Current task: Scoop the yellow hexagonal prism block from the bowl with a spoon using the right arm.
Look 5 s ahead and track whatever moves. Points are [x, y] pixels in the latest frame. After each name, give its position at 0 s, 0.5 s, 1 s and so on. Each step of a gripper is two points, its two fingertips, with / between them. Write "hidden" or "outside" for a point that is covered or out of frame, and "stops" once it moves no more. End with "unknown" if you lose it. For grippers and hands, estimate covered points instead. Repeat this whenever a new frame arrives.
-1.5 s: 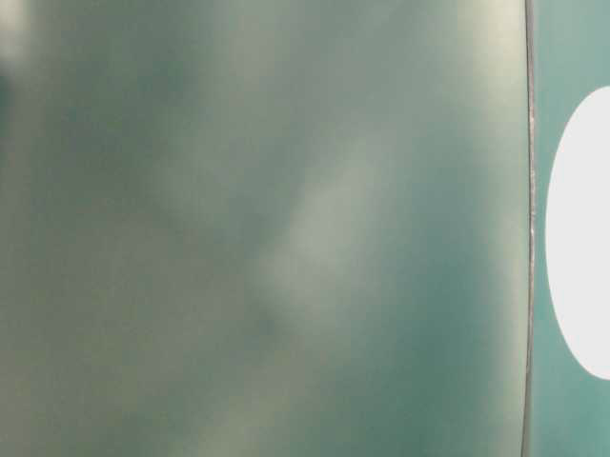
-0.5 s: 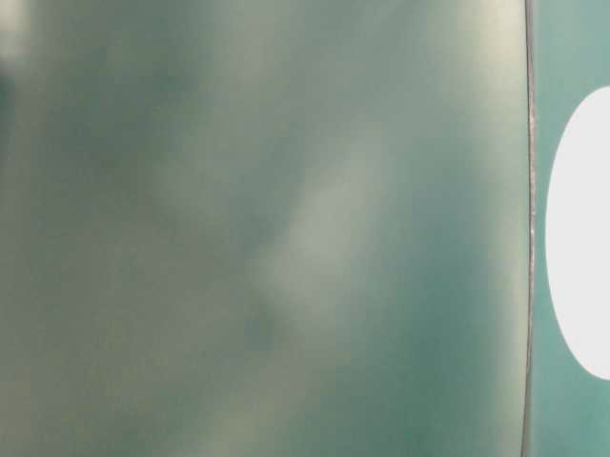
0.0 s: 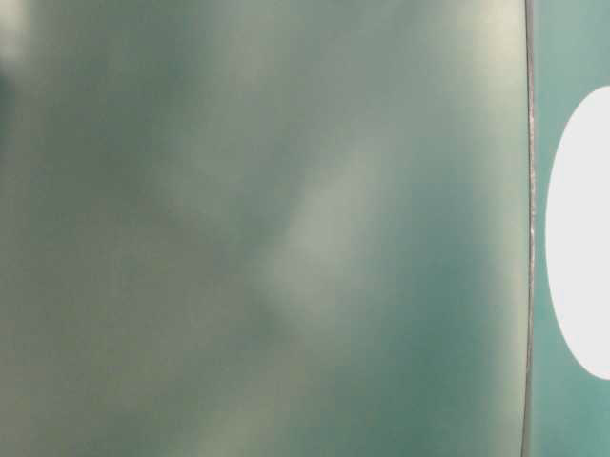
red and white spoon: hidden hidden hidden hidden hidden hidden [450, 74] [453, 75] [459, 66] [473, 41] [487, 25]
robot's right gripper: outside outside outside outside outside outside outside outside/[390, 17] outside outside outside

